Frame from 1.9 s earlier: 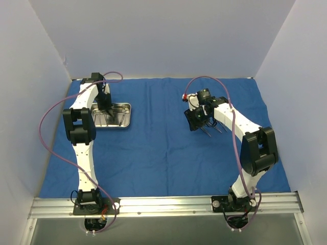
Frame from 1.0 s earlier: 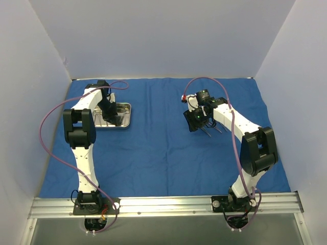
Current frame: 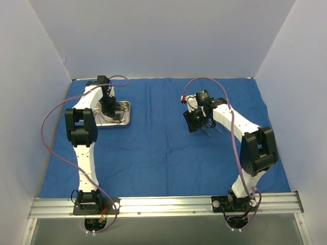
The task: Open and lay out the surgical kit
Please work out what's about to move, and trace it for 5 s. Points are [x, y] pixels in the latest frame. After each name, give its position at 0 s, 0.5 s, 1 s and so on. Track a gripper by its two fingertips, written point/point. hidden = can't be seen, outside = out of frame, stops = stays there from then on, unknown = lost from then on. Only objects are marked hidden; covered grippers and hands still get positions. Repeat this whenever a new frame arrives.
slim steel scalpel handle: [122, 116] [122, 116] [122, 116] [122, 116] [122, 115] [123, 114] [121, 113] [114, 113] [129, 110] [147, 111] [155, 112]
left gripper: [112, 118]/[115, 117] [108, 112]/[115, 108] [102, 122]/[118, 111] [101, 122]/[112, 111] [106, 121]/[113, 115] [110, 121]/[113, 118] [111, 119]/[113, 117] [111, 113]/[113, 112] [128, 108]/[129, 106] [147, 110]/[147, 108] [155, 111]/[155, 109]
right gripper: [190, 132]/[197, 130] [189, 133]/[196, 130] [188, 133]/[195, 131] [189, 134]/[196, 132] [192, 134]/[198, 132] [193, 134]/[199, 132] [192, 134]/[199, 132] [190, 130]/[197, 129] [175, 120]/[181, 120] [163, 126]/[164, 121] [160, 124]/[161, 120]

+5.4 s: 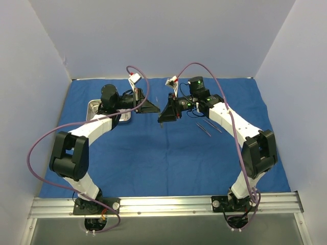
slim steel scalpel handle: [159, 113] [168, 117] [187, 125] [193, 130] [196, 131] stops
left gripper: [160, 112]/[160, 110] [154, 114]/[155, 111] [139, 117]/[141, 113] [133, 120]/[137, 116] [128, 121]/[136, 117] [124, 122]/[135, 117] [120, 121]/[132, 114] [116, 119]/[128, 111] [107, 114]/[118, 107] [100, 111]/[110, 105] [98, 112]/[108, 107]
right gripper: [158, 122]/[159, 118] [166, 124]/[167, 123] [187, 131]/[188, 131] [195, 135]/[196, 134] [198, 136]/[199, 135] [198, 137]/[200, 136] [197, 136]/[200, 135] [196, 135]/[201, 133] [197, 129]/[203, 126] [198, 125]/[205, 122] [199, 127]/[206, 124]

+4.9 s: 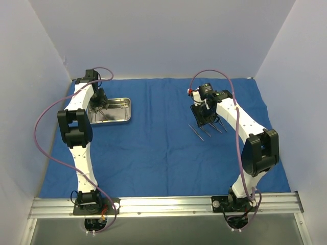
steel ring-handled scissors: [102, 113] [102, 113] [102, 113] [101, 113] [101, 106] [144, 115] [156, 119] [159, 122] [160, 125] [161, 126] [166, 127]
left gripper: [98, 112]/[108, 106] [98, 113]/[107, 108] [99, 112]/[105, 109] [100, 111]/[102, 110] [99, 101]/[101, 100] [143, 114]/[145, 113] [157, 119]/[158, 117] [159, 122]/[161, 120] [162, 126]/[163, 124] [159, 134]/[170, 129] [159, 136]/[162, 134]
right gripper: [199, 127]/[206, 124] [199, 129]/[206, 126] [200, 129]/[206, 126] [200, 130]/[207, 127] [197, 126]/[204, 124] [182, 116]/[189, 117] [172, 115]/[174, 113] [171, 116]/[172, 113] [168, 119]/[169, 116] [165, 119]/[166, 117] [168, 121]/[169, 119]

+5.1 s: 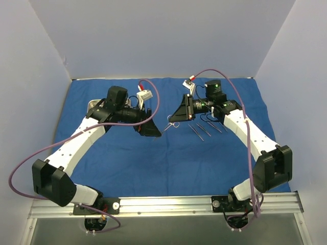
steel ring-handled scissors: [167, 128] [166, 124] [165, 128] hidden hidden hidden [180, 137] [185, 138] [189, 139] stops
left gripper: [159, 137]/[161, 135] [159, 139]/[160, 138] [156, 142]/[158, 140] [155, 146]/[158, 145] [154, 146]/[156, 144] [148, 143]/[154, 141] [121, 131]/[134, 128] [110, 125]/[125, 121] [110, 123]/[126, 119] [111, 122]/[127, 117] [110, 113]/[125, 109]
right gripper: [169, 121]/[169, 119] [168, 118]/[168, 116] [165, 116]/[177, 120] [163, 149]/[167, 142] [159, 148]/[160, 141] [160, 145]/[162, 142] [175, 143]/[177, 142] [185, 142]/[187, 142] [187, 142]/[189, 141] [186, 142]/[189, 141] [184, 133]/[191, 132]

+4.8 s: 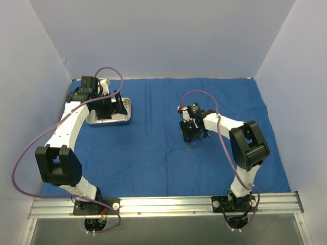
left gripper: [110, 118]/[127, 114] [110, 108]/[123, 104] [114, 108]/[127, 105] [118, 113]/[131, 111] [118, 111]/[126, 110] [117, 108]/[120, 107] [106, 106]/[117, 103] [96, 110]/[107, 106] [94, 114]/[103, 111] [95, 110]/[99, 108] [95, 109]/[97, 108]
right gripper: [184, 142]/[191, 141] [184, 123]/[191, 122] [193, 120]/[200, 119] [202, 121]/[209, 120] [204, 121]/[211, 121] [205, 121]/[212, 120] [194, 119]/[201, 118] [193, 122]/[200, 121] stops

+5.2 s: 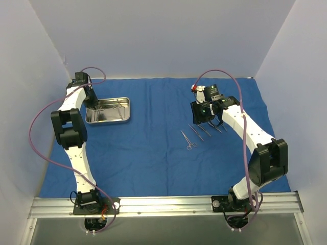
left gripper: [95, 109]/[97, 108] [94, 108]/[100, 105] [95, 110]/[101, 108] [96, 111]/[102, 109] [97, 108]/[100, 107] [98, 109]/[100, 108] [98, 107]/[100, 106] [96, 101]/[99, 99] [96, 106]/[101, 103] [97, 109]/[102, 106] [97, 109]/[101, 107]

